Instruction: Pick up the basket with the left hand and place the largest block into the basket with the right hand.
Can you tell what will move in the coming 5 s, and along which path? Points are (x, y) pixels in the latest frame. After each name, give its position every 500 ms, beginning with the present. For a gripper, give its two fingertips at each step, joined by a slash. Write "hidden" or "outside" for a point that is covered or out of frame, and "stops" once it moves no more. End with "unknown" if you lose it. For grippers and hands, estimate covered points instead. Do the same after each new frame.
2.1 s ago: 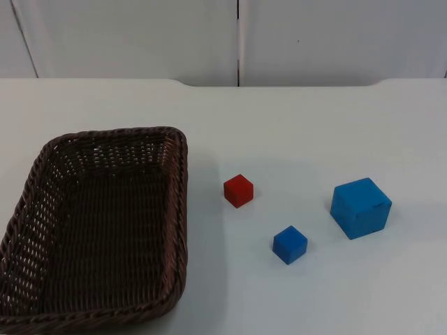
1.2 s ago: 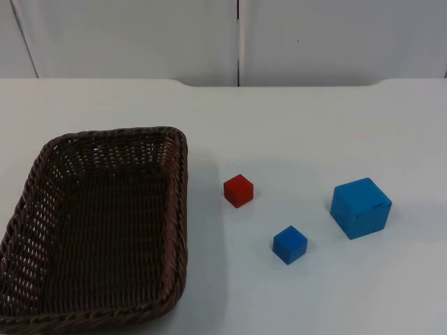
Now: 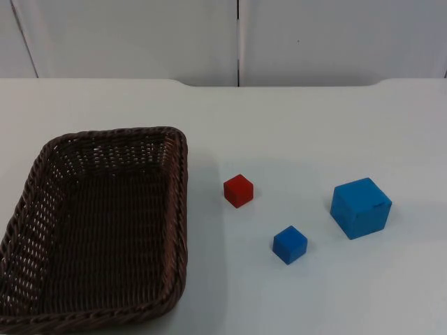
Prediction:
robot's left gripper: outside outside outside outside outside/(32, 145) outside/(59, 164) (3, 220)/(70, 210) (21, 259)/(84, 248) (15, 251)/(74, 233) (21, 246)/(66, 232) (42, 239)/(50, 236)

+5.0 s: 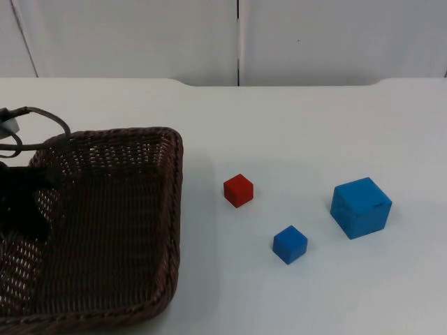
dark brown wicker basket: (92, 230) (99, 202) (111, 188) (124, 194) (138, 201) (143, 204) stops
robot's left gripper: (42, 239)/(50, 236) (52, 212)/(59, 208) (53, 185)/(61, 181) (100, 200)/(108, 197) stops

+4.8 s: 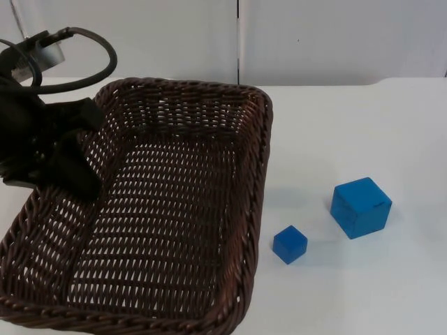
large blue cube: (361, 208) (361, 208) (361, 208) (361, 208) (361, 208) (361, 208) (363, 205) (377, 179) (421, 105) (446, 61) (446, 59)
robot's right gripper: outside outside (397, 178)/outside (354, 178)/(415, 162) (336, 198)/(393, 188) (317, 196)/(370, 187) (333, 203)/(363, 198) (353, 163)/(385, 158) (418, 64)/outside (442, 39)/outside (438, 37)/outside

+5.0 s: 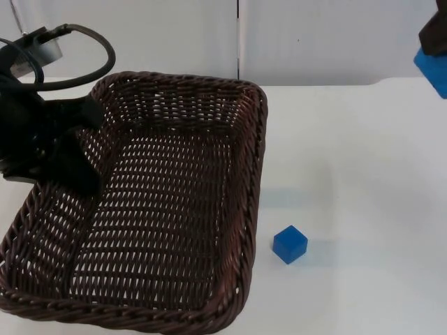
dark brown wicker basket: (139, 199) (139, 199) (139, 199) (139, 199) (139, 199) (140, 200) (138, 198) (137, 196) (135, 193) (116, 197) (91, 208)
large blue cube: (446, 59) (355, 34) (230, 86) (210, 134) (208, 133) (203, 177) (202, 175) (201, 172) (199, 170) (177, 178) (143, 191)
robot's left gripper: (98, 193)/(106, 191) (98, 193)/(106, 190) (98, 193)/(106, 190) (98, 193)/(106, 190) (98, 193)/(106, 190) (98, 193)/(106, 190) (97, 192)/(106, 189) (96, 189)/(105, 186) (95, 186)/(103, 183) (75, 187)/(84, 185) (41, 207)/(50, 205)
robot's right gripper: (438, 37)/outside (315, 5)/outside (186, 73)/(225, 57) (173, 122)/(209, 104) (172, 120)/(208, 103) (162, 119)/(212, 96) (187, 71)/(239, 46) (262, 64)/(316, 37) (275, 65)/(331, 40) (274, 65)/(329, 41) (279, 97)/(332, 70)

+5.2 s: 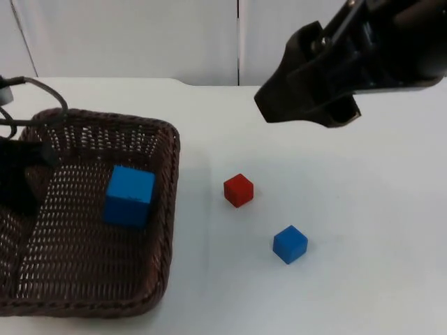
dark brown wicker basket: (82, 213) (89, 228) stops
robot's left gripper: (32, 214)/(41, 211) (18, 234)/(70, 220) (5, 192)/(69, 172) outside/(47, 102) outside outside outside outside outside outside outside
robot's right gripper: (276, 92)/(329, 65) (275, 91)/(328, 64) (272, 86)/(326, 60) (269, 81)/(324, 57) (268, 80)/(324, 57) (278, 57)/(335, 36) (406, 13)/outside outside outside outside outside

